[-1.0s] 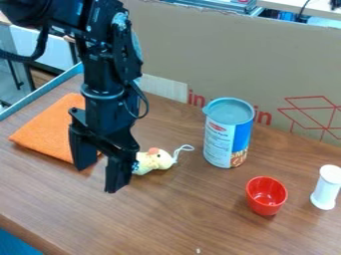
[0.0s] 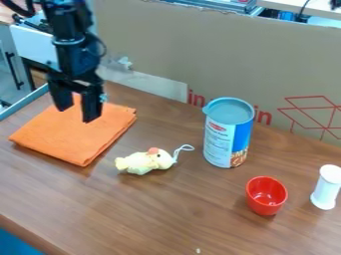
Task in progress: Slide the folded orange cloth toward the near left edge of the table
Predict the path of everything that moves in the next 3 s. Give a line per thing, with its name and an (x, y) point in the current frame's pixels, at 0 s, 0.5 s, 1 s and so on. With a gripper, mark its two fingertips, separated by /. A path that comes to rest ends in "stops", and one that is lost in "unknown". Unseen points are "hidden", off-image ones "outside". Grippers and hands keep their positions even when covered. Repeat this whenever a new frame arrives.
folded orange cloth: (74, 129) (74, 129) (74, 128) (59, 151) (45, 173) (39, 177) (37, 177)
black robot gripper: (64, 108)/(91, 120) (56, 110)/(81, 121) (61, 126)/(85, 135) (45, 146)/(71, 157) (30, 166)/(56, 178) (21, 164)/(48, 176) (1, 132)/(35, 146)

